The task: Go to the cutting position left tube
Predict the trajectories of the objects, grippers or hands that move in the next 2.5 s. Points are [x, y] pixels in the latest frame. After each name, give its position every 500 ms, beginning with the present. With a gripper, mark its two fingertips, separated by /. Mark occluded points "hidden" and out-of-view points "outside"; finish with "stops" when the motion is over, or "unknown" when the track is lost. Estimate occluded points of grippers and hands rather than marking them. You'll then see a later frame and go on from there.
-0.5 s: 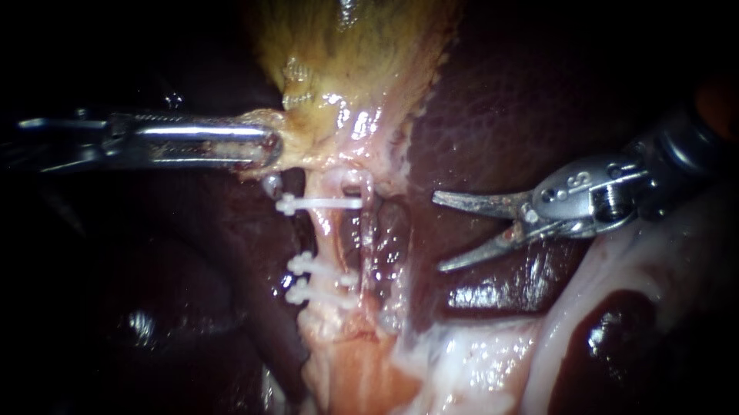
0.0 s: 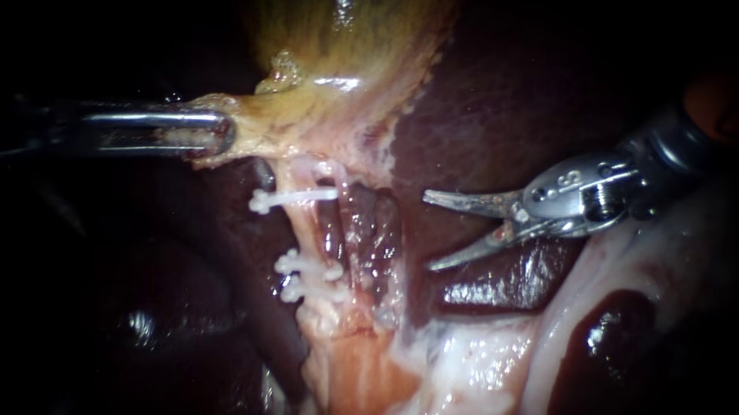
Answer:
pale duct with white clips: [307, 240] [305, 237] [305, 237] [302, 239] [296, 246] [292, 252]
right gripper: [424, 196]/[427, 267] [342, 211]/[337, 278] [307, 215]/[292, 271] [266, 222]/[251, 274] [227, 236]/[225, 293] [215, 247]/[217, 307]

